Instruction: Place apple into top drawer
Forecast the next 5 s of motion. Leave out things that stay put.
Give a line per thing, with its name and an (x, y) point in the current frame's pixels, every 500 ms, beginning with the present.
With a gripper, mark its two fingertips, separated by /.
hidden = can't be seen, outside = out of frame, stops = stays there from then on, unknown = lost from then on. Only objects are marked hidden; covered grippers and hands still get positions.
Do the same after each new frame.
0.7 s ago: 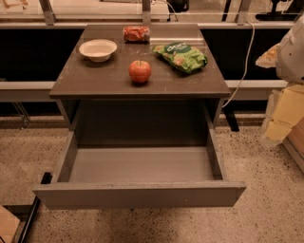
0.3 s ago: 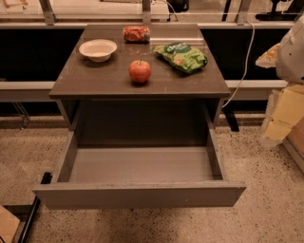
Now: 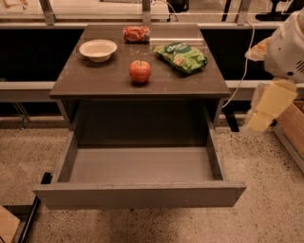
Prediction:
robot gripper: (247, 132)/(247, 56) (231, 125)/(232, 49) (206, 117)/(212, 47) (179, 107)/(191, 47) (154, 94)/(170, 44) (144, 89)/(161, 42) (135, 84)/(152, 40) (129, 83)/(146, 42) (132, 86)/(144, 55) (135, 88)/(141, 66) (138, 89)/(143, 67)

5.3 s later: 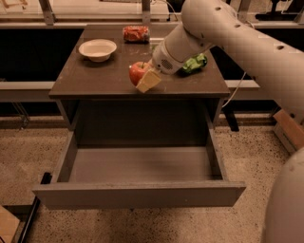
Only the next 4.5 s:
red apple: (141, 74) (145, 89) (147, 111) (150, 122) (150, 131) (147, 139) (145, 147) (149, 154) (152, 161) (155, 165)
robot gripper: (141, 89)/(144, 66) (146, 105)/(149, 80) (148, 128)/(151, 103) (150, 139)/(153, 114) (149, 148)/(153, 124) (146, 155)/(151, 132) (144, 162)/(149, 140) (142, 166)/(151, 136) (141, 169)/(153, 132) (140, 172)/(155, 130)

